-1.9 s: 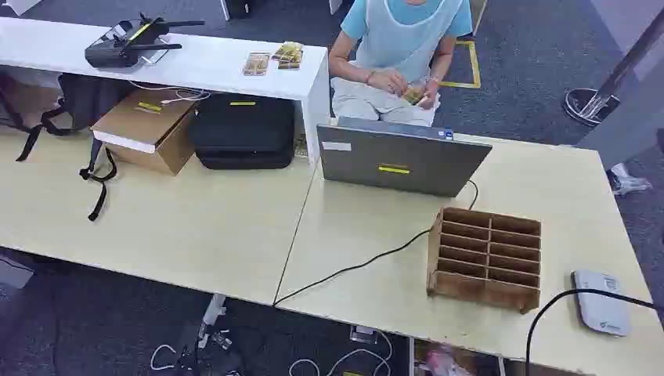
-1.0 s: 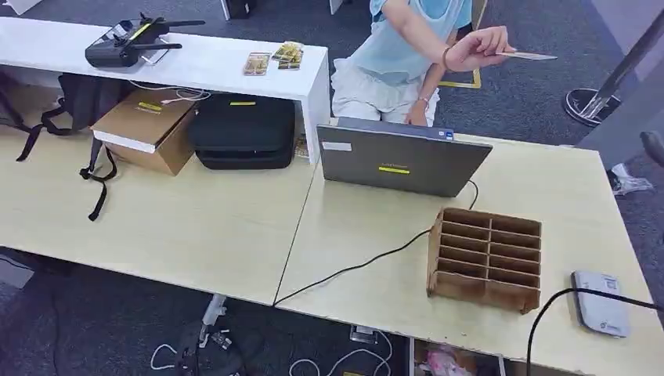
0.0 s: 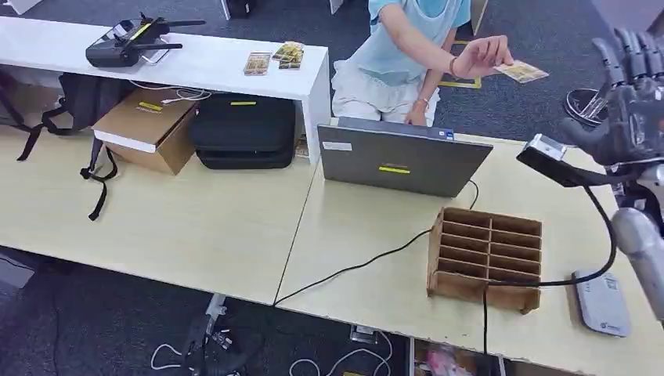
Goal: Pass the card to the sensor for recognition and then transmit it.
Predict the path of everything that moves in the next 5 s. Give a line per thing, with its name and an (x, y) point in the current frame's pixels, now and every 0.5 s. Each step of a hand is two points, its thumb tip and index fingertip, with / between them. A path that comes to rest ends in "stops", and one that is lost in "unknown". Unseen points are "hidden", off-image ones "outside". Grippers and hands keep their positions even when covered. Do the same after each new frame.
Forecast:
yellow printed card: (521, 72) (535, 65) (523, 78) (513, 75) (508, 81) (506, 89) (538, 94) (592, 97) (646, 99) hidden hidden
human hand on the left: (501, 70)/(511, 63) (513, 62)/(525, 56) (502, 74)/(513, 69) (496, 73)/(505, 67) (489, 82)/(490, 79) (479, 86)/(483, 85) (450, 93)/(454, 94) (410, 104)/(409, 108) (370, 115)/(364, 121) (362, 117)/(355, 124) (363, 117)/(356, 124)
five-fingered robot hand: (563, 124)/(596, 40) (545, 115)/(571, 33) (528, 117)/(543, 38) (505, 106)/(511, 32) (511, 96)/(512, 61) (514, 91)/(513, 73) outside outside outside outside outside

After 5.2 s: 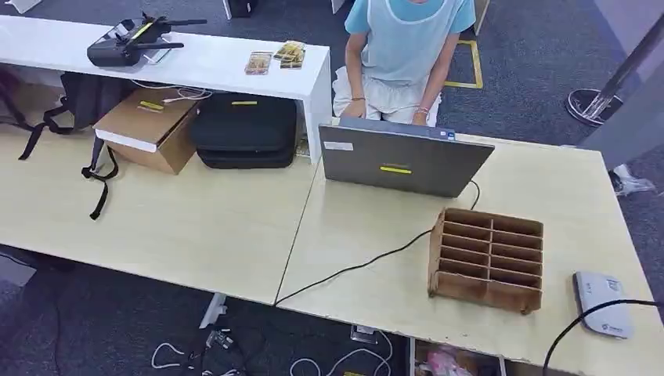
yellow printed card: hidden hidden hidden hidden (659, 268) hidden hidden hidden hidden (645, 304) (638, 308)

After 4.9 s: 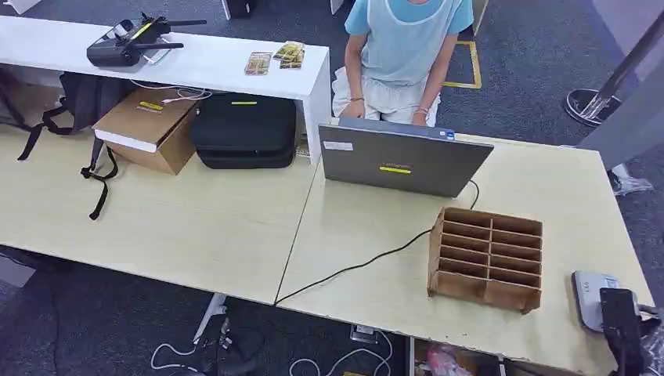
yellow printed card: (638, 307) (637, 311) (640, 313) hidden hidden (628, 199) (585, 102) (556, 72) (533, 69) (509, 63) (464, 45)
human hand on the right: (412, 125)/(415, 132) (412, 125)/(415, 132) (412, 125)/(415, 132) (412, 125)/(415, 132) (412, 125)/(415, 132) (411, 125)/(414, 132) (415, 122)/(424, 128) (492, 69)/(501, 70) (518, 70)/(523, 78) (502, 62)/(506, 71) (463, 45)/(465, 52)
five-fingered robot hand: (637, 319)/(652, 308) (636, 321)/(651, 311) (639, 322)/(653, 313) (634, 306)/(652, 294) (629, 291)/(651, 276) (631, 208)/(632, 194) (597, 110)/(600, 92) (564, 82)/(558, 65) (542, 79)/(536, 64) (522, 79)/(525, 56) (508, 90)/(549, 32)

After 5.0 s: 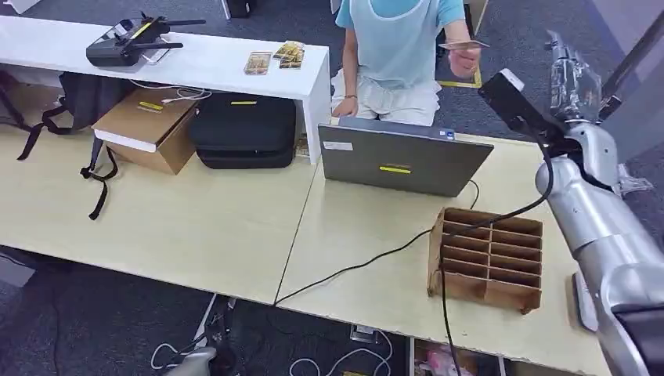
yellow printed card: (464, 45) (402, 84) (375, 107) (374, 113) (375, 115) stops
human hand on the left: (356, 112)/(345, 120) (381, 91)/(377, 103) (372, 104)/(370, 115) (371, 112)/(366, 121) (371, 113)/(366, 122) (370, 113)/(365, 122) (376, 114)/(371, 122) stops
human hand on the right: (463, 45)/(465, 52) (412, 78)/(409, 88) (408, 113)/(411, 122) (408, 122)/(414, 130) stops
five-fingered robot hand: (508, 90)/(549, 32) (533, 83)/(599, 18) (588, 76)/(653, 20) (631, 111)/(662, 71) (622, 238)/(662, 191) (586, 304)/(623, 235) (561, 321)/(587, 246) (551, 318)/(573, 243) (542, 312)/(562, 238) (534, 306)/(552, 233) (532, 306)/(549, 235)

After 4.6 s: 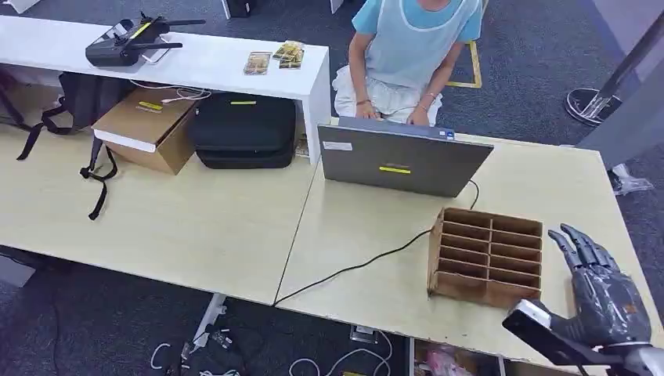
five-fingered robot hand: (532, 304)/(550, 232) (532, 306)/(548, 236) (532, 308)/(547, 240) (531, 307)/(544, 240) (529, 302)/(540, 234) (526, 297)/(537, 229) (525, 293)/(534, 225) (524, 298)/(535, 233) (523, 310)/(534, 246) (521, 312)/(531, 249) (524, 313)/(535, 256)

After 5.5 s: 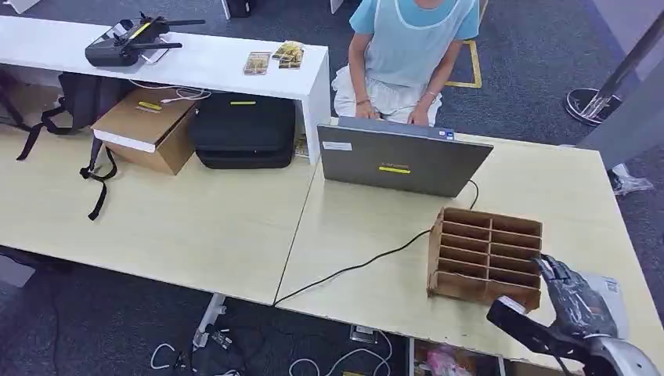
wooden slotted organizer: (485, 260) (486, 267) (487, 274) stops
five-fingered robot hand: (523, 314)/(533, 259) (521, 304)/(529, 267) (518, 294)/(525, 276) (515, 284)/(531, 255) (511, 273)/(541, 226) (518, 252)/(561, 191) (536, 232)/(593, 169) (525, 268)/(578, 200) (502, 312)/(528, 233) (486, 313)/(507, 243) (470, 320)/(496, 253)

